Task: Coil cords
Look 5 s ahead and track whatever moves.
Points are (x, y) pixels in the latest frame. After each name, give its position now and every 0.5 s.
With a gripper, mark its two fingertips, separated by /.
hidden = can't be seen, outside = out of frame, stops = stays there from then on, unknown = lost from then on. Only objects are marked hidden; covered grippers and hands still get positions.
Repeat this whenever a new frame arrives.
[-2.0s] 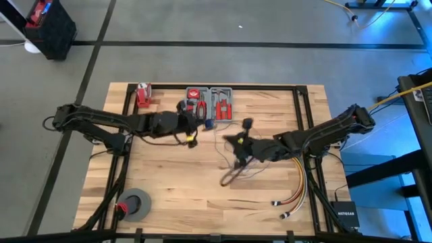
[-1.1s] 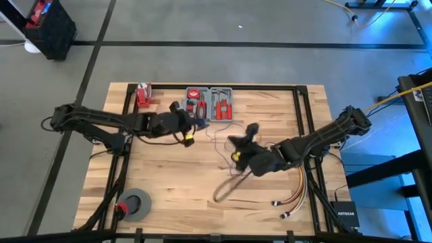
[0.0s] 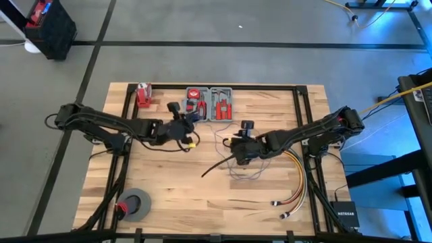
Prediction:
black wire spool: (194, 117) (203, 122) (203, 122) (203, 122) (202, 120) (200, 119) (199, 119) (198, 122) (197, 120) stops
robot's left gripper: (194, 114)/(194, 114) (201, 120)/(201, 120) (201, 120)/(201, 120) (201, 120)/(201, 120) (205, 116)/(205, 116) (198, 121)/(198, 121) (198, 112)/(198, 112) (196, 118)/(196, 118) (195, 118)/(195, 118) (193, 111)/(193, 111) (194, 113)/(194, 113)
robot's right gripper: (234, 141)/(235, 135) (214, 134)/(216, 126) (208, 127)/(211, 120) (208, 127)/(208, 127) (210, 135)/(210, 135) (225, 114)/(225, 113) (209, 145)/(209, 145) (232, 124)/(232, 124) (230, 118)/(230, 118) (218, 154)/(218, 154) (248, 125)/(248, 125)

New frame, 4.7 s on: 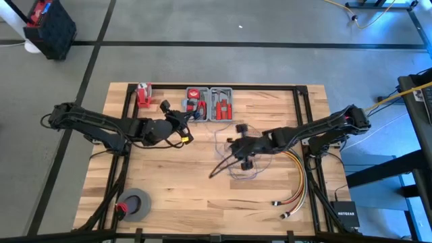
black wire spool: (196, 115) (197, 119) (198, 124) (199, 125) (199, 126) (199, 127) (200, 128) (197, 127) (195, 126) (194, 122) (195, 116)
robot's left gripper: (193, 111)/(193, 111) (195, 115)/(195, 115) (196, 120)/(196, 120) (196, 122)/(196, 122) (196, 122)/(196, 122) (196, 122)/(196, 122) (198, 126)/(198, 126) (195, 111)/(195, 111) (196, 117)/(196, 117) (189, 113)/(189, 113) (190, 104)/(190, 104)
robot's right gripper: (228, 148)/(228, 148) (247, 127)/(248, 124) (219, 143)/(219, 134) (205, 134)/(206, 127) (208, 128)/(209, 125) (205, 133)/(206, 125) (209, 121)/(209, 121) (207, 140)/(207, 140) (223, 128)/(223, 128) (214, 134)/(214, 134) (218, 149)/(218, 149)

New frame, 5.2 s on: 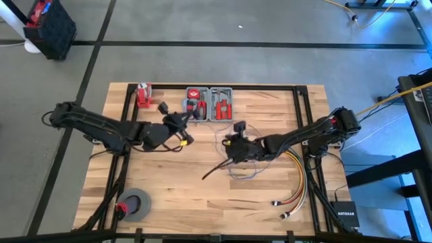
black wire spool: (196, 113) (190, 116) (188, 108) (189, 105) (191, 119) (190, 136) stops
robot's left gripper: (192, 110)/(192, 110) (187, 117)/(187, 117) (184, 104)/(184, 104) (183, 99)/(183, 99) (192, 115)/(192, 115) (192, 136)/(192, 136) (193, 139)/(193, 142) (197, 145)/(196, 151) (210, 127)/(210, 135) (191, 119)/(192, 126) (178, 114)/(180, 122)
robot's right gripper: (225, 137)/(225, 137) (235, 117)/(235, 117) (217, 151)/(217, 151) (225, 154)/(225, 154) (242, 148)/(243, 142) (243, 151)/(244, 145) (242, 151)/(243, 146) (242, 152)/(243, 147) (235, 150)/(235, 145) (236, 146)/(236, 141) (248, 142)/(249, 136)

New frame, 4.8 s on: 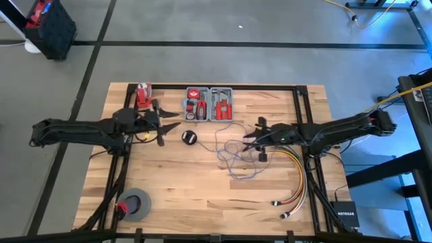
robot's left gripper: (181, 116)/(182, 123) (178, 114)/(179, 121) (178, 114)/(179, 121) (178, 119)/(179, 126) (173, 121)/(174, 128) (171, 122)/(172, 129) (167, 126)/(167, 127) stops
robot's right gripper: (243, 143)/(243, 138) (257, 139)/(257, 133) (265, 138)/(265, 132) (267, 138)/(267, 133) (267, 139)/(267, 133) (267, 138)/(267, 133) stops

